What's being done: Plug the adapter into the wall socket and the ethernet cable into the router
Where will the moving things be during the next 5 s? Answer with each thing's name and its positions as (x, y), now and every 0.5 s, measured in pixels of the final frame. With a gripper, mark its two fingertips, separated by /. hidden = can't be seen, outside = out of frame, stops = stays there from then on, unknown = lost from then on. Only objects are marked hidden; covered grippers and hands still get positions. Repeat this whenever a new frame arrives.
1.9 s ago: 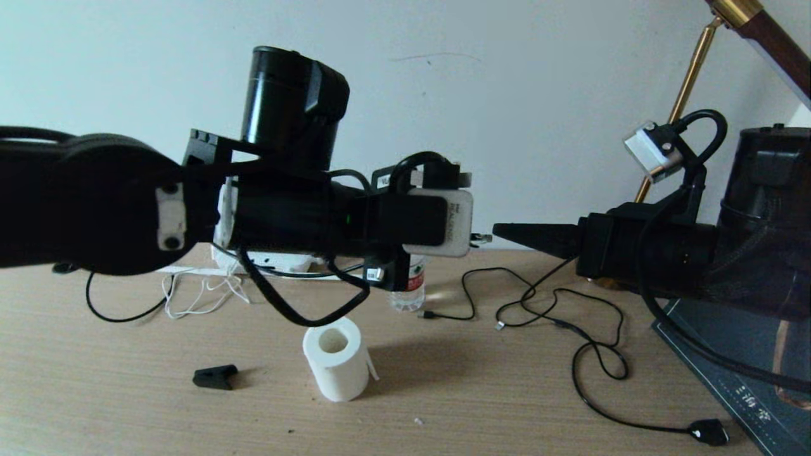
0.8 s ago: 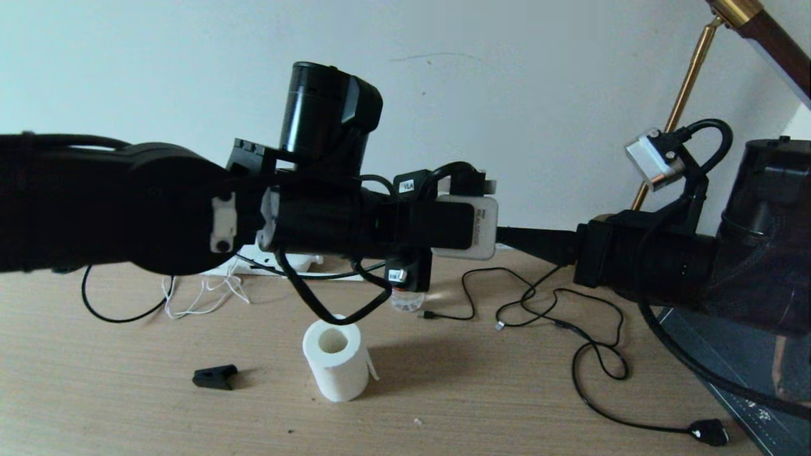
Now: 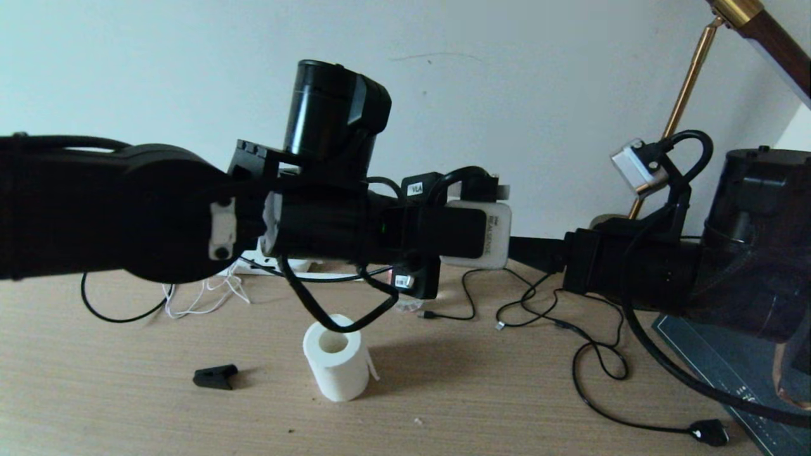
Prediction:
black ethernet cable: (228, 263) (231, 265) (231, 263) (243, 256) (256, 248) (240, 250) (225, 248) (218, 248) (212, 250) stops
robot's left gripper: (479, 233)/(478, 238) (482, 235)/(482, 239) (484, 230)/(484, 237) (448, 193)/(447, 252) (394, 100)/(409, 187) (366, 104)/(384, 200) (365, 117)/(382, 214) (366, 130)/(384, 226) (363, 122)/(384, 222) (363, 119)/(385, 221) (360, 130)/(382, 234)
robot's right gripper: (487, 237)/(523, 240) (497, 240)/(510, 241) (500, 242)/(504, 242) (501, 227)/(504, 230) (497, 154)/(499, 162) (452, 148)/(454, 158) (414, 146)/(416, 156) (399, 154)/(400, 164) (382, 156)/(384, 167) (377, 163)/(380, 174) (387, 163)/(389, 174)

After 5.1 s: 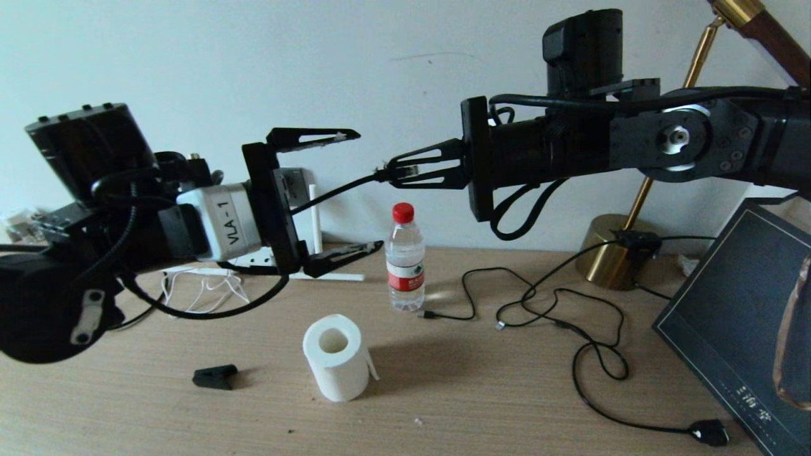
black ethernet cable: (212, 253) (210, 253) (210, 255) (208, 256) (208, 257) (207, 258) (207, 259) (199, 262) (163, 272) (145, 288) (137, 328)
robot's left gripper: (360, 138)/(381, 240) (359, 139)/(381, 241) (360, 133)/(383, 236) (364, 149)/(380, 222) (372, 186)/(373, 190) (373, 191)/(373, 194) (372, 195)/(373, 199) (366, 192)/(367, 196) (307, 166)/(308, 169) (275, 188)/(276, 188) (242, 242)/(244, 241)
robot's right gripper: (391, 163)/(393, 174) (390, 164)/(392, 175) (386, 167)/(388, 178) (380, 173)/(383, 184) (372, 179)/(375, 190) (371, 181)/(373, 192) (368, 179)/(372, 196) (362, 152)/(379, 224) (425, 131)/(440, 221) (550, 184)/(558, 229) (750, 294)/(751, 294)

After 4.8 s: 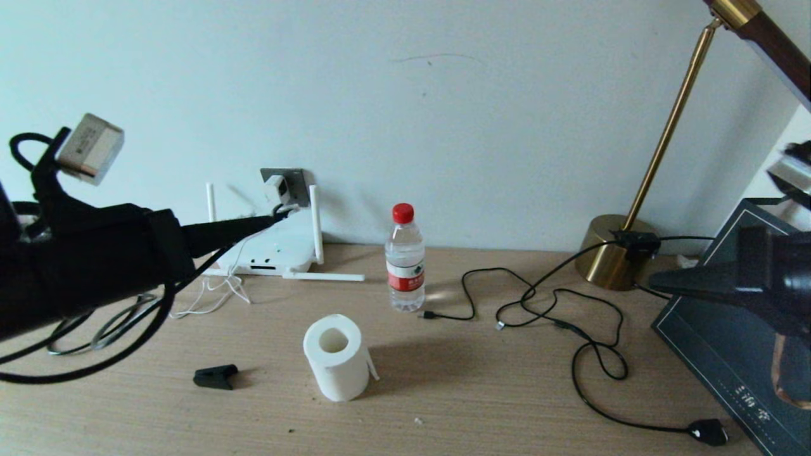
black ethernet cable: (142, 304) (130, 362) (134, 375) (128, 369) (122, 362) (119, 356) (129, 350) (136, 345) (134, 343) (138, 342) (142, 342)
robot's left gripper: (261, 218)/(263, 218) (233, 275)/(236, 275) (239, 301)/(242, 301) (250, 307)/(252, 307) (254, 310)/(256, 310) (260, 296)/(262, 296) (251, 281)/(253, 281) (243, 287)/(245, 287) (240, 284)/(242, 284) (248, 291)/(250, 291) (250, 291)/(252, 291)
robot's right gripper: (652, 278)/(653, 279) outside outside outside outside stops

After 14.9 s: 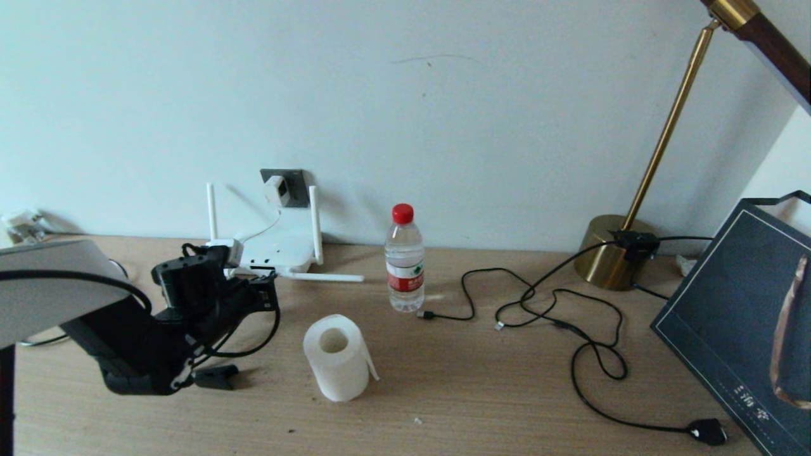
black ethernet cable: (146, 332) (146, 331) (146, 331) (146, 330) (147, 330) (147, 329) (147, 330) (147, 331) (146, 342) (146, 350) (144, 351)
robot's left gripper: (266, 277)/(268, 277) (266, 277)/(268, 277) (266, 274)/(268, 274) (266, 274)/(267, 274) (266, 272)/(267, 272) (266, 272)/(268, 272) (266, 273)/(268, 273) (266, 277)/(268, 277) (265, 298)/(267, 298) (266, 316)/(268, 316) (265, 319)/(267, 319)

